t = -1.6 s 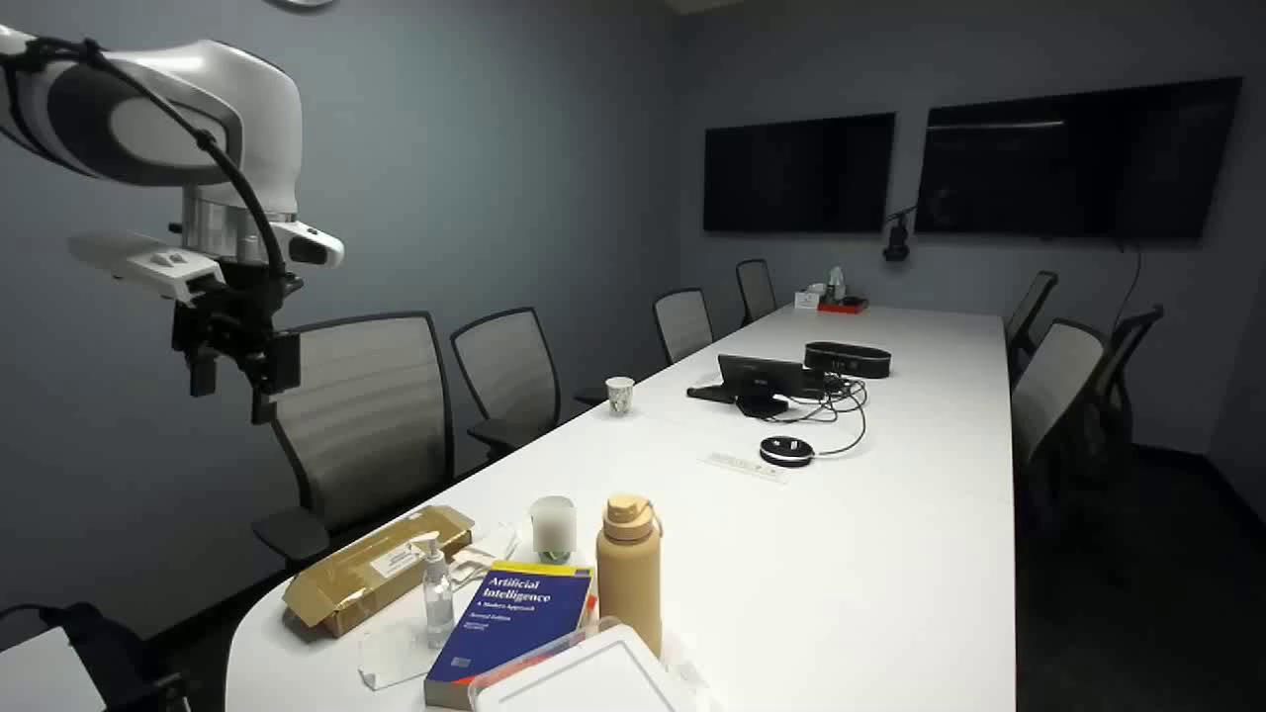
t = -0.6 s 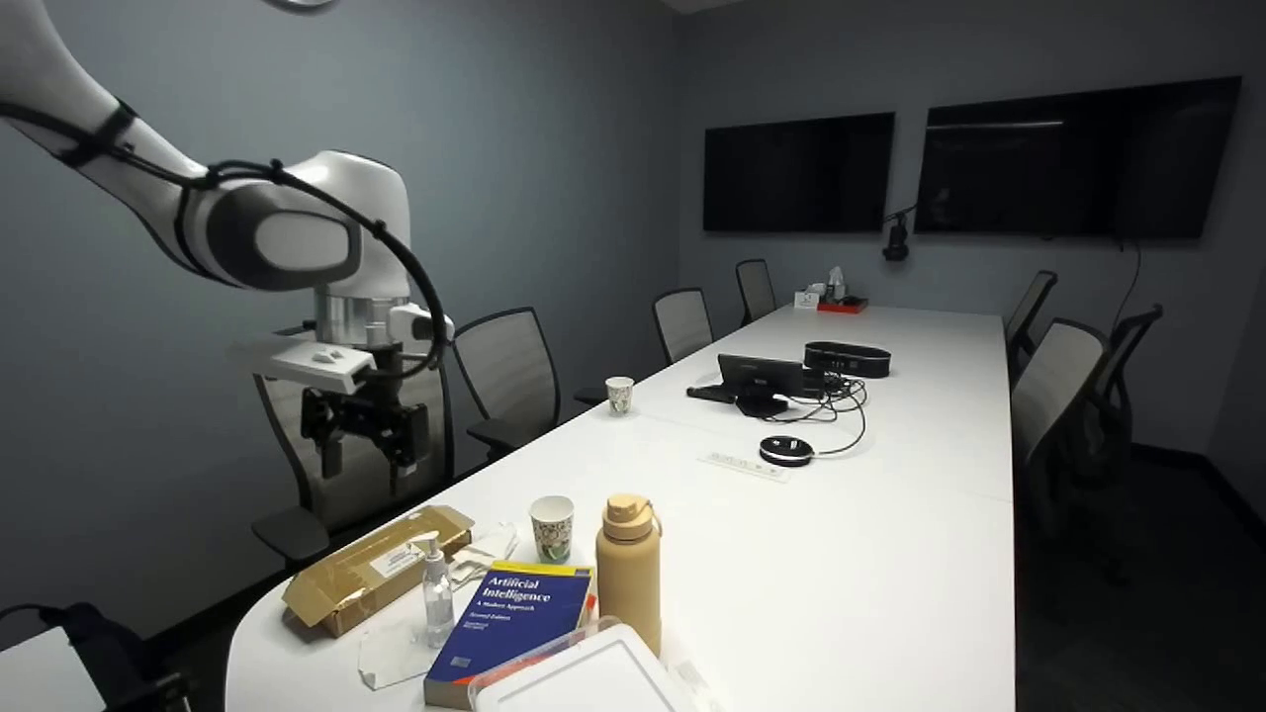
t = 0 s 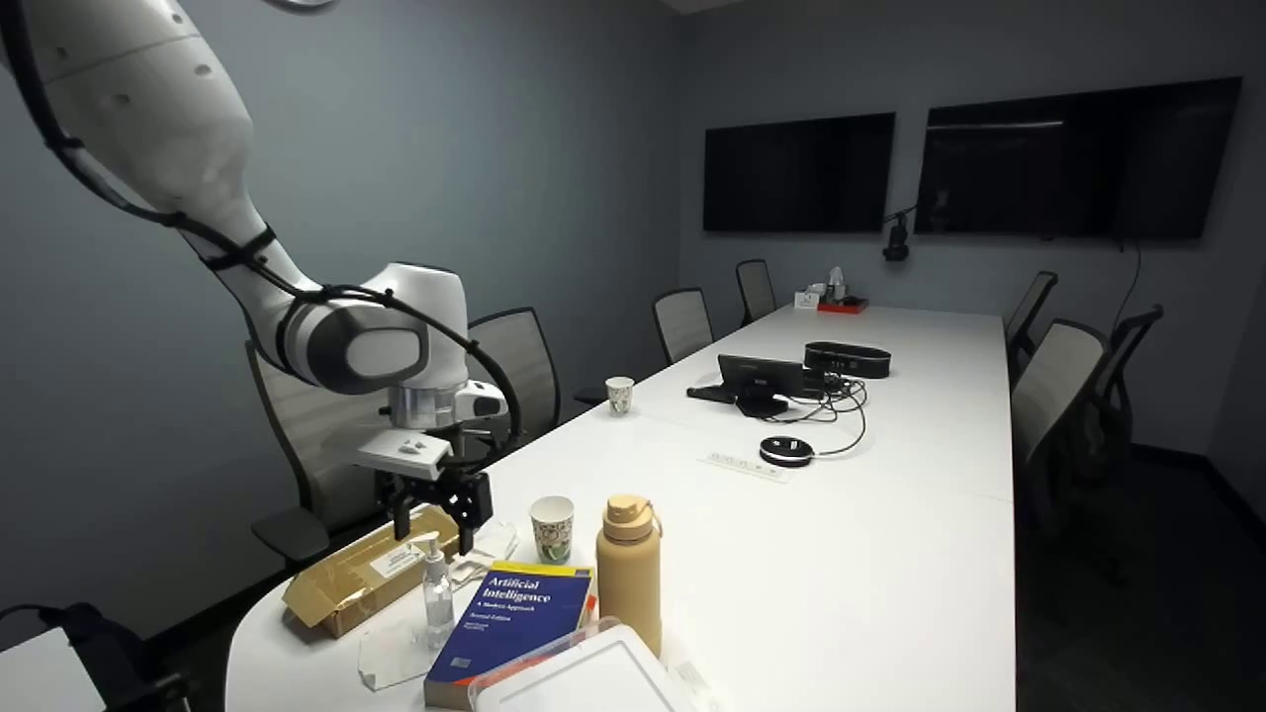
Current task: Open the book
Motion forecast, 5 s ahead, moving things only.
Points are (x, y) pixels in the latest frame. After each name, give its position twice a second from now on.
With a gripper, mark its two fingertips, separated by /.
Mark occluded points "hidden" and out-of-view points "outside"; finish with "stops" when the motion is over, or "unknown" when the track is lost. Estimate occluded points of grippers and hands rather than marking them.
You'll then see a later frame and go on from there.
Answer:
gripper: (466, 549)/(407, 536) (480, 551)/(422, 537) (513, 584)/(457, 568) (541, 613)/(490, 597) (546, 627)/(497, 612) (553, 640)/(506, 626) (562, 656)/(515, 638) (564, 664)/(517, 644) (574, 661)/(527, 641) stops

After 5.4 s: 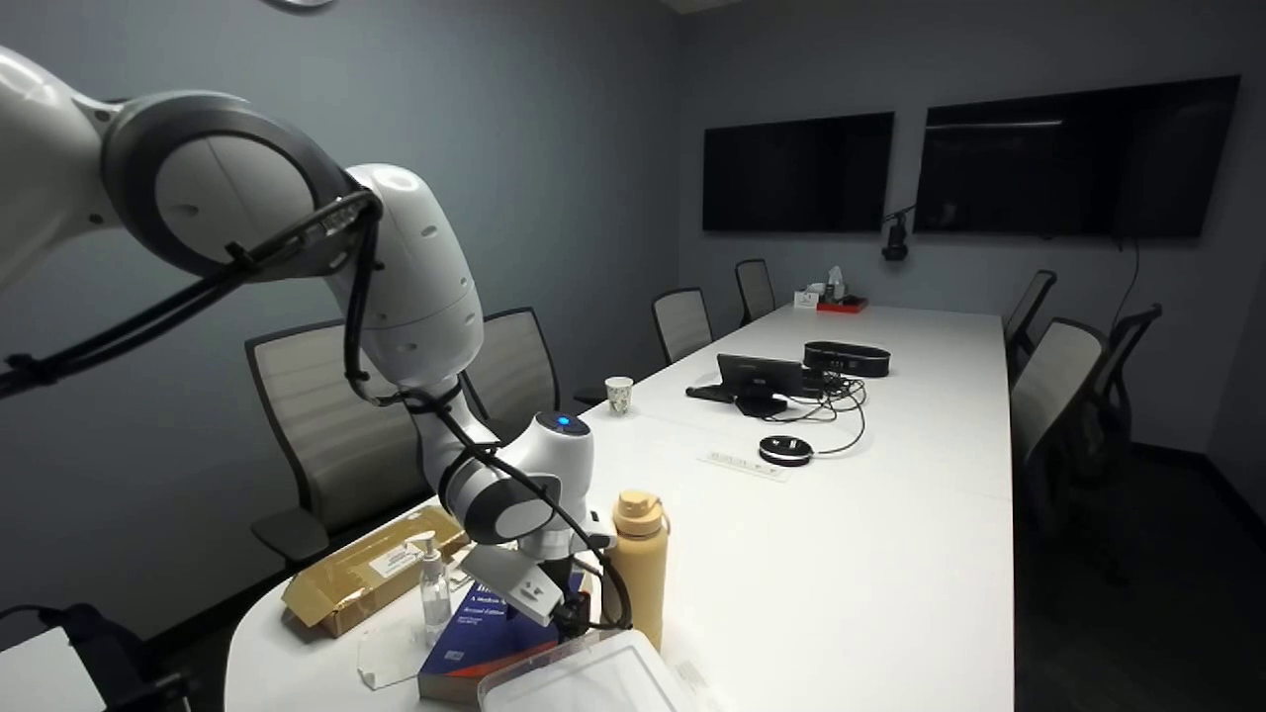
blue textbook: (504, 631) (503, 629) (502, 628) (502, 624) (501, 617) (495, 611) (485, 611) stops
gripper: (563, 649)/(516, 620) (541, 629)/(495, 597) (540, 613)/(494, 582) (536, 569)/(489, 544) (511, 557)/(464, 530) (491, 535)/(442, 509) (456, 531)/(406, 506) (440, 534)/(389, 510) (441, 537)/(389, 516) stops

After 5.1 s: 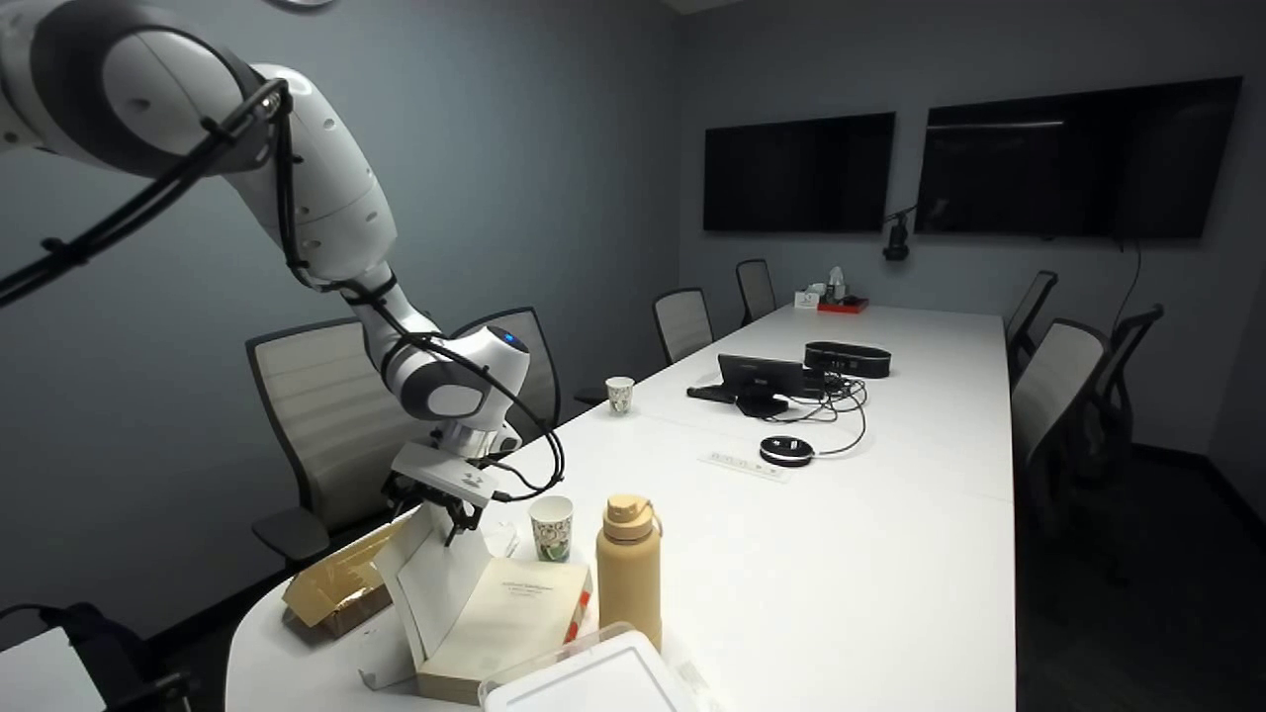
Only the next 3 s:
blue textbook: (479, 613) (483, 611) (497, 615) (501, 623) stops
gripper: (448, 542)/(395, 522) (459, 541)/(406, 522) (482, 534)/(429, 515) (508, 537)/(456, 519) (531, 539)/(479, 524) (538, 532)/(487, 523) (527, 528)/(474, 522)

